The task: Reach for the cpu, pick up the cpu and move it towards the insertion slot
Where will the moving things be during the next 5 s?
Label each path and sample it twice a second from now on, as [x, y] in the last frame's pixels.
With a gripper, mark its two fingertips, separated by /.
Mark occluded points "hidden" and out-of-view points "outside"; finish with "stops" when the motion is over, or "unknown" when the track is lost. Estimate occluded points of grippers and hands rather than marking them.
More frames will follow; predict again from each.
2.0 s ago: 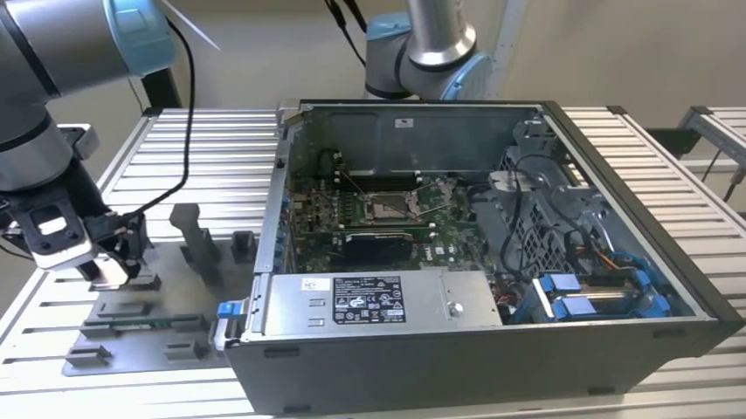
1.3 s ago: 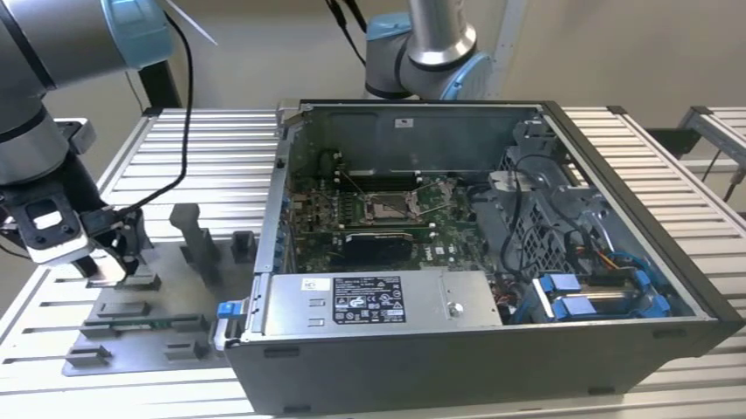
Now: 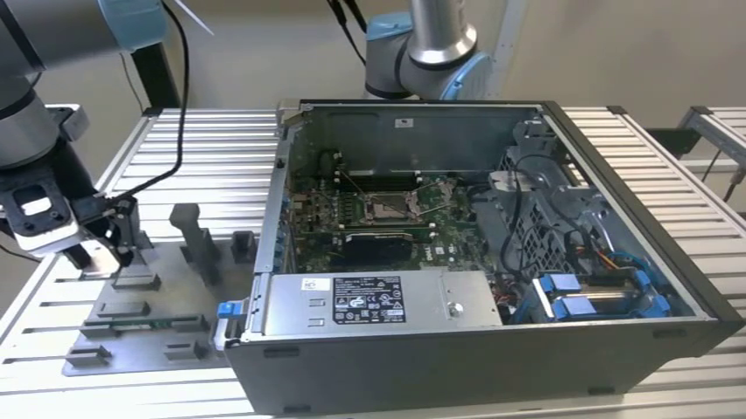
square silver CPU: [99, 261] [97, 257] [94, 254] [91, 251] [88, 247] [84, 242] [79, 236] [73, 229] [66, 221] [60, 213] [54, 205]
gripper: [114, 261]/[114, 261] [112, 258]/[112, 258] [110, 255]/[110, 255] [108, 252]/[108, 252] [105, 248]/[105, 248] [101, 242]/[101, 242] [96, 235]/[96, 235] [90, 226]/[90, 226] [83, 217]/[83, 217] [77, 209]/[77, 209] [71, 201]/[71, 201]

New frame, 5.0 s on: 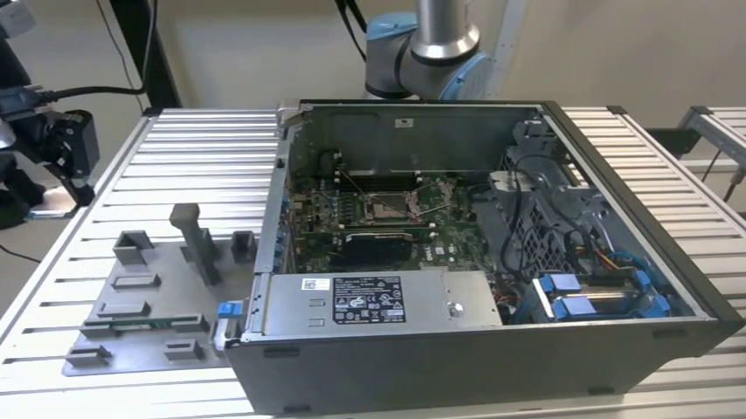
square silver CPU: [54, 205] [48, 198] [44, 196] [43, 197] [40, 195] [38, 193] [39, 192] [47, 192] [56, 192] [68, 191] [77, 190]
gripper: [71, 201]/[71, 201] [65, 193]/[65, 193] [64, 193]/[64, 193] [63, 194]/[63, 194] [62, 193]/[62, 193] [59, 190]/[59, 190] [60, 189]/[60, 189] [68, 189]/[68, 189] [77, 189]/[77, 189] [87, 188]/[87, 188] [96, 188]/[96, 188]

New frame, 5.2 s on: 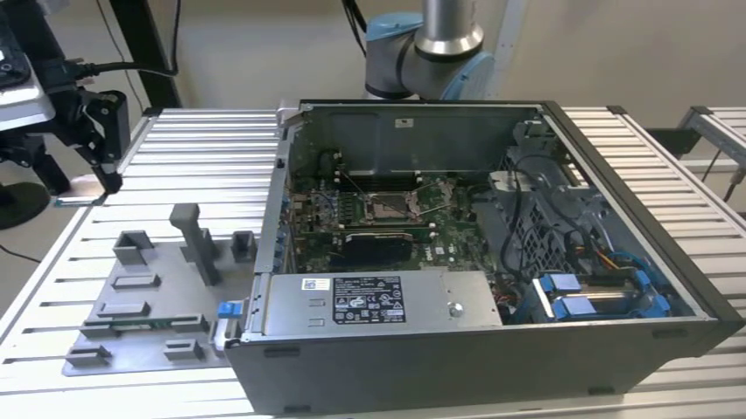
square silver CPU: [80, 190] [89, 189] [98, 188] [109, 188] [119, 188] [129, 188] [139, 187] [150, 187] [162, 186] [173, 186] [184, 185]
gripper: [99, 188]/[99, 188] [106, 188]/[106, 188] [114, 188]/[114, 188] [123, 187]/[123, 187] [132, 187]/[132, 187] [141, 187]/[141, 187] [154, 187]/[154, 187] [165, 186]/[165, 186] [175, 186]/[175, 186] [186, 186]/[186, 186] [196, 185]/[196, 185]

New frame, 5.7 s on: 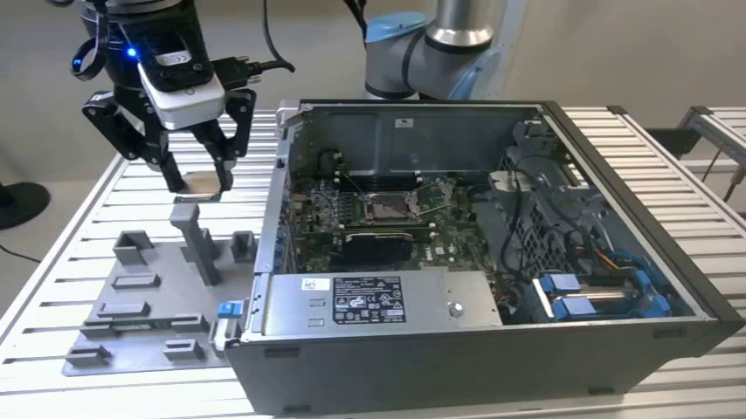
square silver CPU: [199, 185] [212, 185] [225, 184] [238, 184] [243, 184] [248, 183] [254, 183] [259, 183] [268, 182] [278, 182] [288, 182]
gripper: [211, 185]/[211, 185] [223, 185]/[223, 185] [236, 184]/[236, 184] [248, 184]/[248, 184] [257, 184]/[257, 184] [266, 183]/[266, 183] [269, 183]/[269, 183] [270, 183]/[270, 183] [276, 183]/[276, 183] [286, 183]/[286, 183] [297, 182]/[297, 182]

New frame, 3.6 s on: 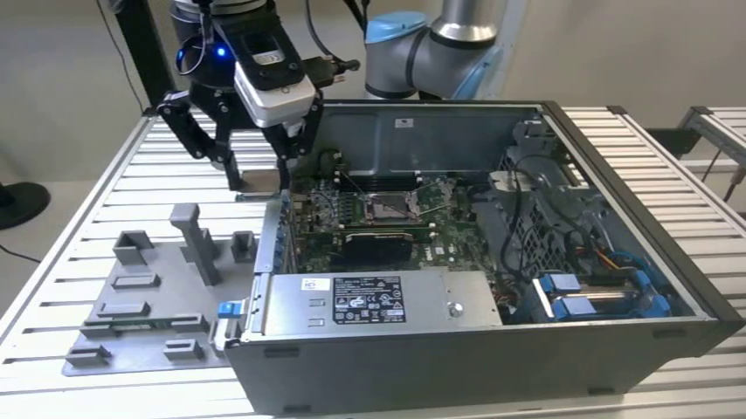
square silver CPU: [260, 183] [270, 182] [280, 182] [290, 182] [301, 182] [312, 182] [323, 182] [334, 180] [345, 178] [355, 176] [366, 174]
gripper: [270, 183]/[270, 183] [278, 183]/[278, 183] [288, 183]/[288, 183] [299, 182]/[299, 182] [310, 182]/[310, 182] [321, 182]/[321, 182] [331, 182]/[331, 182] [341, 181]/[341, 181] [352, 181]/[352, 181] [364, 179]/[364, 179] [372, 175]/[372, 175]

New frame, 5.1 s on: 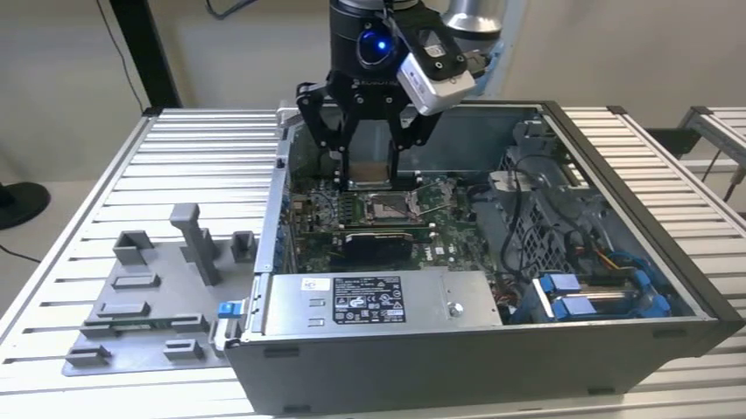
square silver CPU: [368, 173] [376, 169] [384, 165] [391, 161] [397, 158] [399, 157] [400, 156] [400, 156] [400, 155] [398, 150] [397, 145]
gripper: [374, 174]/[374, 174] [383, 169]/[383, 169] [389, 165]/[389, 165] [397, 161]/[397, 161] [403, 159]/[403, 159] [405, 157]/[405, 157] [405, 157]/[405, 157] [405, 157]/[405, 157] [405, 157]/[405, 157] [404, 153]/[404, 153] [403, 147]/[403, 147]

